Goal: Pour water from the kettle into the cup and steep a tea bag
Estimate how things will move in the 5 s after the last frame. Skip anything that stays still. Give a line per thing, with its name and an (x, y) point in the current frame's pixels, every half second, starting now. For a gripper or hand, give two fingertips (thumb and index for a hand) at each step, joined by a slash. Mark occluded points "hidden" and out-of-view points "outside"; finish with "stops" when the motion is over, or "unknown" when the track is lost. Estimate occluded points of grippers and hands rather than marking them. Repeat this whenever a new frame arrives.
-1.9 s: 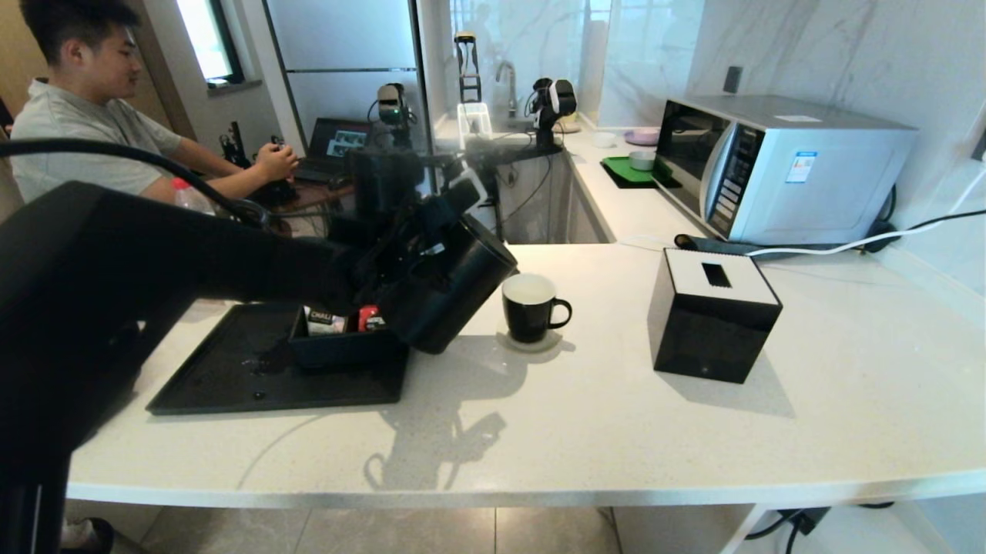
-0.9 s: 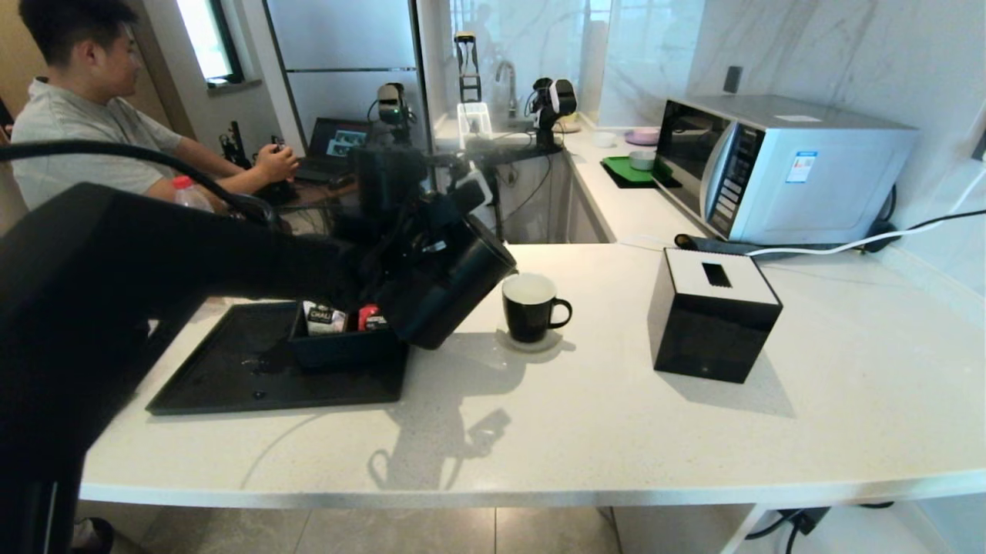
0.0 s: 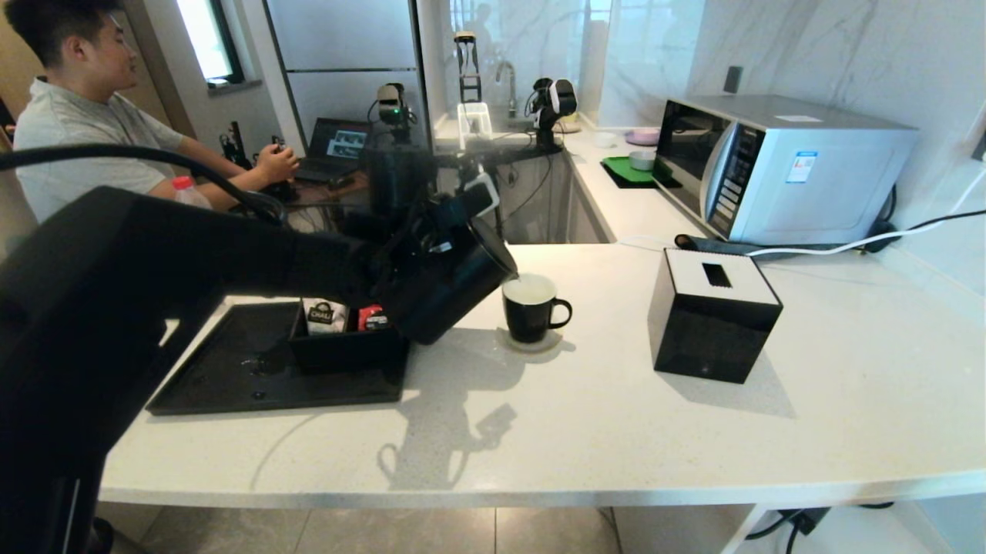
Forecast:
black kettle: (437, 280) (439, 275) (440, 274) (441, 274) (442, 274) (444, 272) (444, 271) (447, 268) (452, 258) (442, 227) (398, 189)
hand on the right: (285, 148)/(297, 157) (285, 148)/(297, 157) (285, 148)/(297, 156) (285, 147)/(296, 155) (284, 137)/(299, 143) (297, 123)/(315, 137) (308, 107)/(326, 114) (317, 99)/(331, 103) (326, 99)/(341, 102) (330, 100)/(342, 105) outside
robot's left gripper: (427, 181)/(435, 195) (429, 174)/(438, 189) (432, 174)/(440, 189) (432, 174)/(440, 189) (435, 173)/(443, 188) (436, 172)/(444, 187) (436, 171)/(444, 187) (435, 170)/(443, 185) (426, 167)/(437, 181) (409, 141)/(424, 153) (332, 91)/(354, 102)

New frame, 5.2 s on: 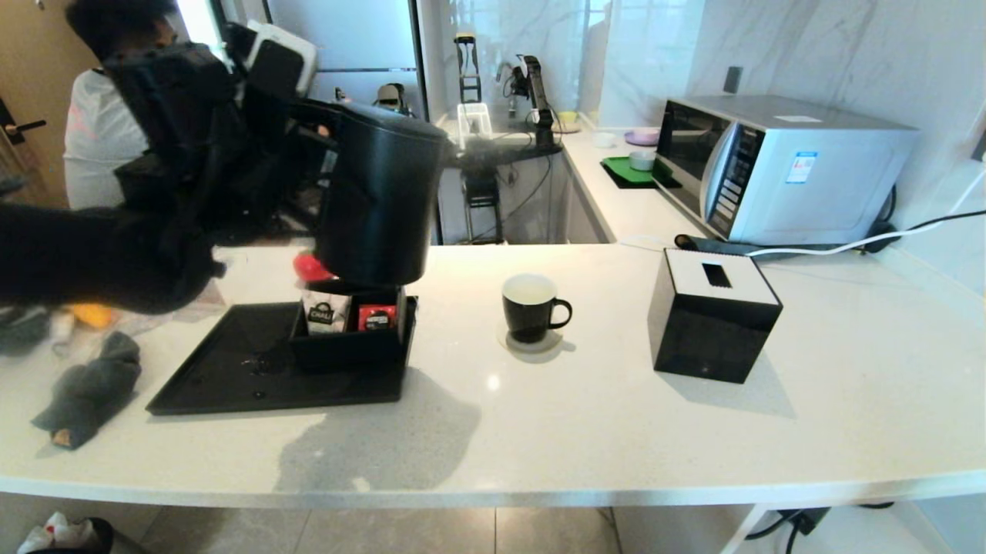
black kettle: (367, 192) (218, 200) (117, 242) (132, 265) (146, 288) (181, 306) (209, 305) (221, 306) stops
hand on the right: outside (336, 104)/(351, 106) (336, 102)/(351, 103) (337, 103)/(352, 105) (337, 104)/(353, 106) (325, 92)/(338, 101) (321, 89)/(330, 103) (333, 97)/(340, 109) (347, 100)/(353, 111) (350, 100)/(356, 113) (355, 104)/(361, 116)
robot's left gripper: (279, 98)/(303, 107) (85, 128)/(117, 128) outside outside (12, 245)/(41, 241) (74, 274)/(98, 270) (114, 263)/(136, 260) (128, 273)/(149, 270) (126, 291)/(147, 288) (122, 301)/(154, 296) (104, 310)/(171, 300)

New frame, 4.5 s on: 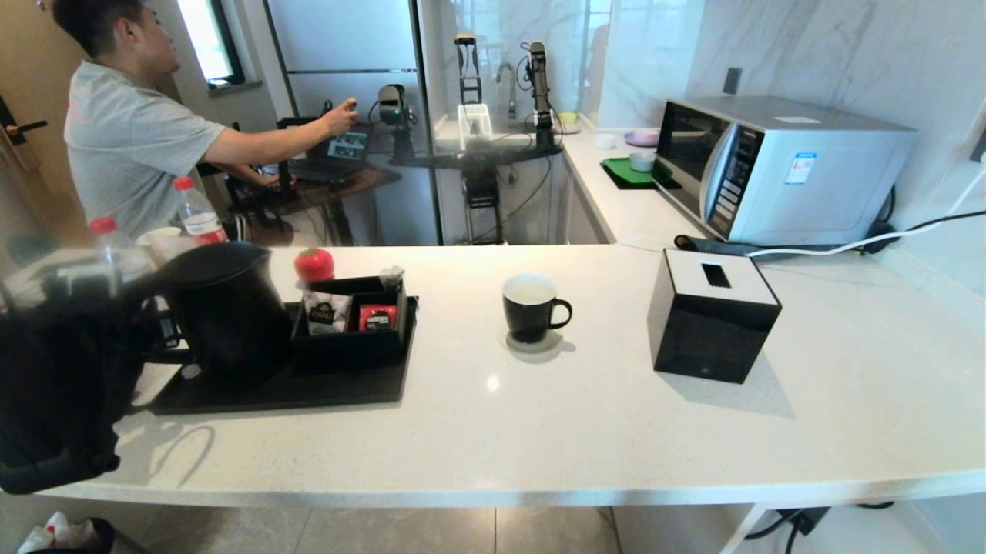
hand on the right: (350, 100)/(356, 112) (355, 104)/(361, 116) (360, 108)/(366, 120) (363, 111)/(370, 123) (364, 111)/(370, 123) (366, 115)/(371, 126) (367, 116)/(371, 126) (364, 116)/(368, 126) (330, 109)/(348, 115) (325, 105)/(342, 117) (322, 103)/(339, 114)
robot's left gripper: (124, 299)/(151, 295) (105, 309)/(171, 298) (92, 327)/(174, 313) (62, 348)/(160, 332) (64, 361)/(110, 354) (85, 353)/(88, 353) (160, 317)/(163, 317) (204, 275)/(206, 275) (205, 265)/(207, 265) (262, 260)/(264, 260) (327, 241)/(333, 242)

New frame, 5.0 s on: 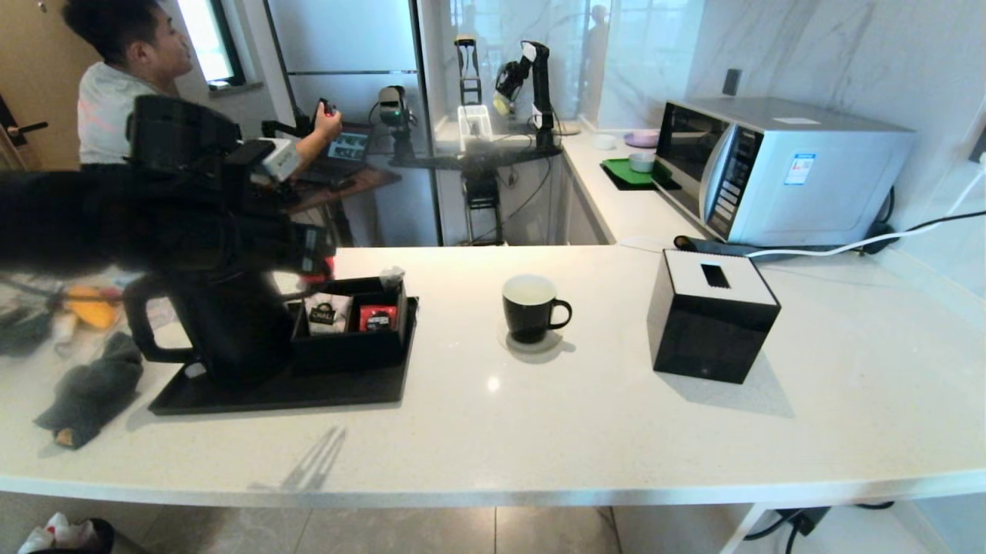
hand on the right: (322, 103)/(339, 114) (323, 102)/(340, 112) (324, 102)/(340, 111) (325, 107)/(341, 117) (335, 116)/(348, 130) (346, 126)/(354, 139) (343, 122)/(351, 136) (348, 138)/(357, 151) (341, 123)/(346, 138) (335, 98)/(347, 110) (340, 84)/(353, 97)
robot's left gripper: (327, 241)/(333, 242) (333, 249)/(374, 256) (345, 262)/(395, 274) (354, 254)/(406, 267) (367, 254)/(418, 268) (373, 252)/(423, 267) (373, 257)/(422, 272) (379, 258)/(416, 270) (394, 260)/(396, 260) (389, 250)/(391, 250) (383, 232)/(385, 232)

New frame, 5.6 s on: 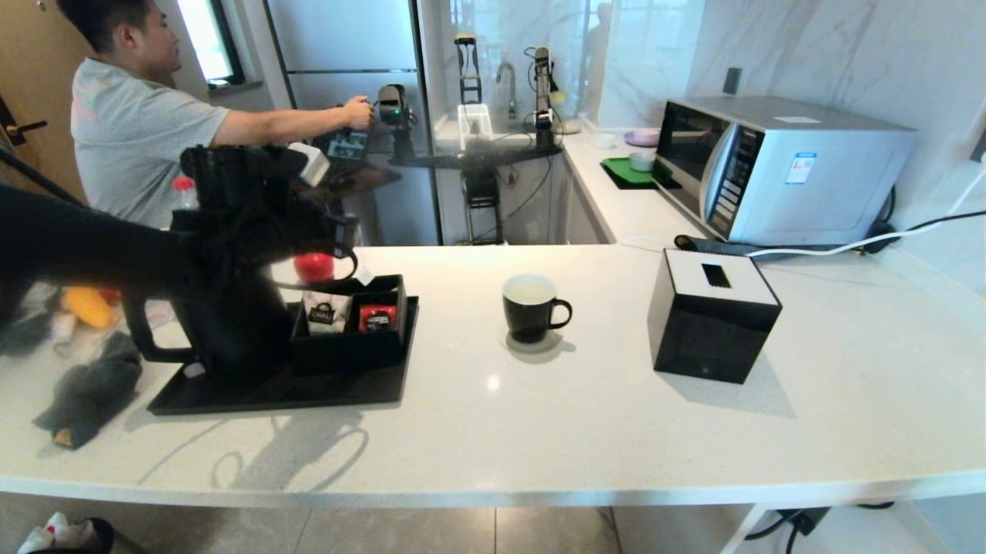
tea bag: (347, 239) (339, 205) (351, 193) (399, 213) (438, 228) (477, 243) (503, 253) (497, 251) (497, 253) (504, 256) (508, 257)
hand on the right: (364, 97)/(373, 109) (365, 100)/(375, 113) (367, 104)/(377, 116) (360, 100)/(372, 112) (348, 102)/(361, 113) (337, 103)/(350, 113) (331, 105)/(344, 114) (331, 105)/(345, 113) (333, 105)/(345, 111) stops
robot's left gripper: (353, 211)/(356, 212) (340, 175)/(343, 176) (354, 158)/(357, 159) (406, 181)/(409, 182) (459, 180)/(462, 181) (509, 196)/(512, 197) (516, 216)/(519, 218) (513, 211)/(516, 213) (511, 214)/(515, 216) (522, 220)/(525, 222) (530, 221)/(533, 223)
robot's right gripper: outside outside outside outside outside outside outside (910, 355)/(911, 353) (701, 330)/(718, 290) (612, 378)/(634, 312) (531, 354)/(563, 284)

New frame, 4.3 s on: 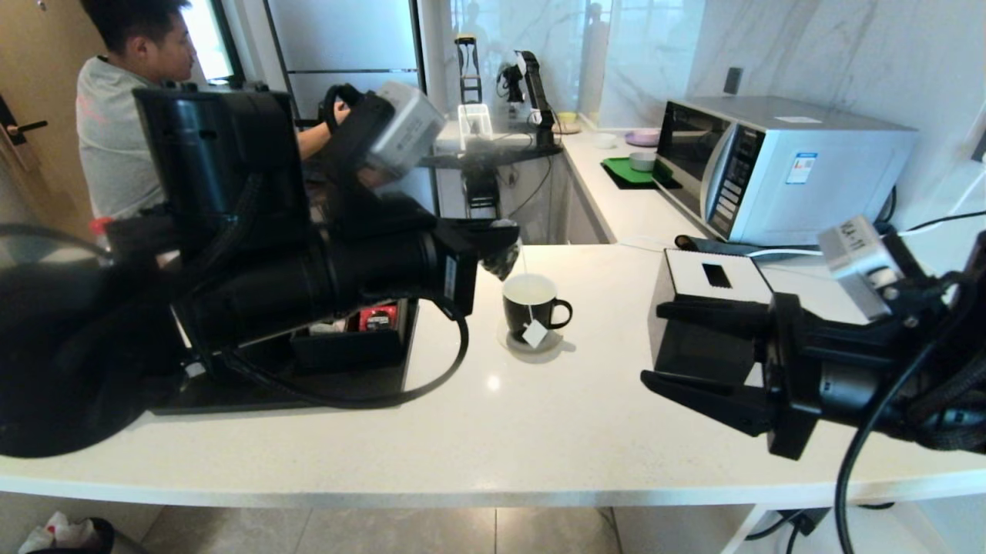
tea bag: (502, 255) (507, 257) (511, 258) (513, 259) (510, 265) (508, 267) (508, 268) (506, 271) (500, 297) (499, 325) (494, 340)
hand on the right: (337, 103)/(350, 111) (338, 104)/(352, 111) (339, 104)/(355, 111) (335, 106)/(353, 113) (332, 117)/(347, 125) (329, 126)/(343, 135) (327, 134)/(341, 141) (327, 140)/(341, 148) (332, 142)/(349, 150) (336, 146)/(355, 151) (342, 143)/(362, 148)
robot's left gripper: (516, 217)/(519, 219) (529, 222)/(532, 224) (530, 221)/(533, 223) (529, 221)/(533, 223) (526, 232)/(529, 234) (525, 229)/(528, 231) (525, 229)/(528, 231) (525, 233)/(528, 235) (516, 258)/(520, 260) (519, 294)/(522, 297) (512, 311)/(515, 314)
robot's right gripper: (639, 375)/(659, 313) (556, 365)/(585, 294) (497, 344)/(532, 275) (477, 347)/(513, 279) (474, 336)/(509, 276) (489, 314)/(496, 302) (492, 310)/(493, 308) (493, 303)/(494, 301) (501, 276)/(501, 275) (510, 265)/(511, 264) (512, 261)/(513, 260)

